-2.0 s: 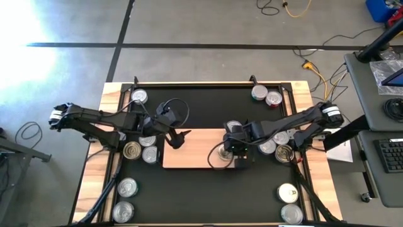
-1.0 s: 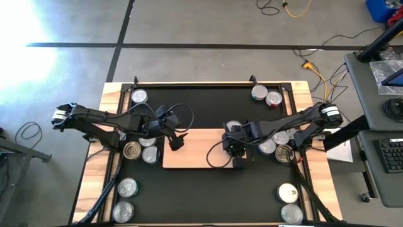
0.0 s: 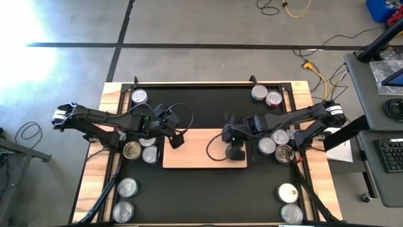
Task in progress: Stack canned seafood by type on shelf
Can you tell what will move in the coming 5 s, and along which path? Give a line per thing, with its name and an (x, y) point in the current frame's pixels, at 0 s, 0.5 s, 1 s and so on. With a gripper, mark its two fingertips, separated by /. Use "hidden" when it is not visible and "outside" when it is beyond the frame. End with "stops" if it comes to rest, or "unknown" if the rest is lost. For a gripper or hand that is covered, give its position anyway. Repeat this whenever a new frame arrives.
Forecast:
left gripper: (187, 131)/(184, 132) (186, 131)/(184, 133) (186, 132)/(183, 134) (183, 130)/(181, 132) (180, 128)/(178, 130) (167, 129)/(164, 131) (149, 144)/(146, 146) (145, 145)/(143, 148) (145, 146)/(144, 148) (153, 150)/(151, 153) (156, 141)/(154, 145)
right gripper: (232, 135)/(233, 155) (231, 131)/(233, 151) (230, 127)/(233, 146) (235, 123)/(237, 141) (240, 117)/(243, 133) (244, 117)/(248, 131) (255, 118)/(258, 127) (253, 131)/(255, 136) (254, 134)/(256, 137) (255, 142)/(257, 144) (251, 141)/(253, 144)

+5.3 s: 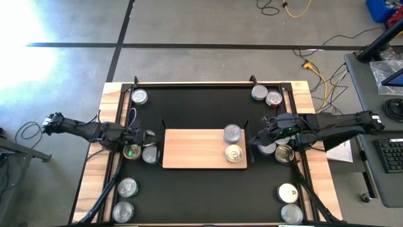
gold pull-tab can: (234, 154) (234, 154) (234, 154) (233, 152) (232, 149) (231, 144) (230, 134) (231, 126) (232, 120) stops
silver can: (232, 134) (232, 134) (232, 134) (232, 132) (231, 130) (231, 124) (230, 115) (230, 108) (231, 102) stops
wooden shelf with black handles: (205, 148) (205, 148) (205, 148) (205, 146) (204, 144) (204, 139) (203, 129) (204, 122) (206, 118) stops
left gripper: (157, 136)/(156, 141) (162, 127)/(161, 132) (165, 120)/(164, 125) (165, 118)/(164, 121) (164, 115)/(164, 118) (166, 109)/(166, 111) (168, 98)/(168, 101) (170, 92)/(169, 95) (169, 90)/(167, 95) (162, 90)/(160, 97) (155, 90)/(153, 99)
right gripper: (249, 140)/(250, 144) (243, 131)/(244, 136) (240, 124)/(241, 127) (238, 120)/(239, 123) (237, 116)/(238, 119) (234, 108)/(235, 111) (231, 99)/(232, 102) (231, 91)/(232, 94) (233, 86)/(233, 89) (235, 89)/(236, 93) (237, 93)/(238, 96)

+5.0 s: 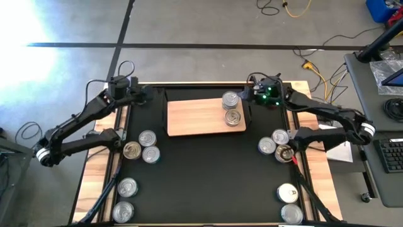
gold pull-tab can: (284, 153) (284, 153) (284, 153) (284, 153) (284, 153) (284, 153) (284, 153) (269, 163) (260, 168) (250, 170) (239, 174)
left gripper: (155, 90)/(153, 99) (150, 93)/(146, 106) (148, 94)/(144, 108) (149, 96)/(142, 111) (151, 98)/(142, 115) (156, 100)/(144, 117) (162, 102)/(149, 119) (170, 117)/(157, 133) (179, 147)/(162, 161) (182, 178)/(162, 193) (180, 191)/(164, 209)
right gripper: (237, 93)/(238, 96) (243, 105)/(245, 109) (240, 118)/(241, 121) (243, 125)/(245, 129) (251, 137)/(254, 141) (254, 158)/(259, 162) (243, 168)/(252, 176) (250, 164)/(260, 177) (255, 160)/(265, 177) (249, 161)/(257, 178) (241, 164)/(245, 183)

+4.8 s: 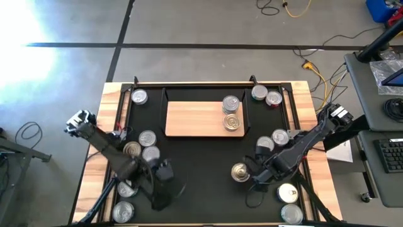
gold pull-tab can: (241, 172) (236, 176) (230, 181) (221, 188) (211, 196) (211, 195) (212, 193) (214, 190) stops
left gripper: (181, 188)/(163, 206) (178, 196)/(164, 213) (177, 203)/(166, 219) (184, 197)/(179, 217) (191, 191)/(192, 214) (196, 190)/(198, 210) (202, 188)/(204, 206) (201, 191)/(204, 209) (201, 199)/(207, 218) (199, 197)/(204, 216) (200, 190)/(204, 209)
right gripper: (242, 163)/(247, 181) (238, 167)/(242, 185) (233, 171)/(236, 189) (231, 176)/(233, 196) (229, 182)/(229, 202) (225, 181)/(226, 201) (222, 180)/(222, 201) (224, 180)/(224, 201) stops

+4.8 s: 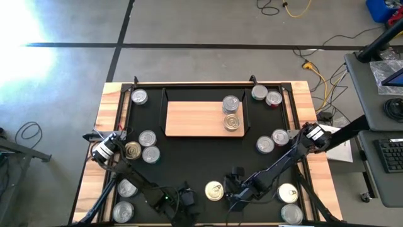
gold pull-tab can: (214, 190) (215, 190) (216, 190) (216, 190) (216, 190) (216, 190) (216, 188) (215, 185) (215, 182) (220, 158) (223, 134)
left gripper: (196, 193)/(201, 212) (205, 185)/(208, 204) (210, 180)/(212, 199) (209, 182)/(211, 201) (204, 183)/(207, 202) (206, 182)/(208, 203) (209, 180)/(211, 200) (213, 177)/(213, 196) (216, 173)/(215, 192) (222, 150)/(219, 168) (226, 125)/(223, 143)
right gripper: (224, 177)/(224, 199) (227, 183)/(227, 204) (229, 186)/(229, 206) (228, 185)/(228, 205) (227, 184)/(227, 205) (226, 182)/(227, 203) (224, 178)/(225, 199) (222, 174)/(224, 195) (220, 170)/(222, 190) (235, 149)/(235, 168) (238, 121)/(241, 140)

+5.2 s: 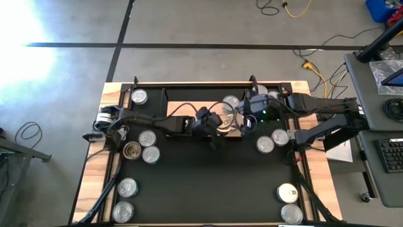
gold pull-tab can: (224, 124) (226, 119) (229, 118) (230, 118) hidden hidden hidden hidden (231, 120) stops
left gripper: (227, 115)/(224, 132) (229, 111)/(226, 128) (232, 111)/(229, 127) (234, 111)/(231, 127) (235, 112)/(232, 129) (234, 112)/(232, 130) (232, 112)/(229, 131) (228, 111)/(225, 130) (223, 111)/(220, 129) (211, 110)/(208, 129) (195, 111)/(193, 129)
right gripper: (237, 108)/(241, 127) (238, 106)/(241, 125) (236, 108)/(240, 126) (233, 110)/(237, 127) stops

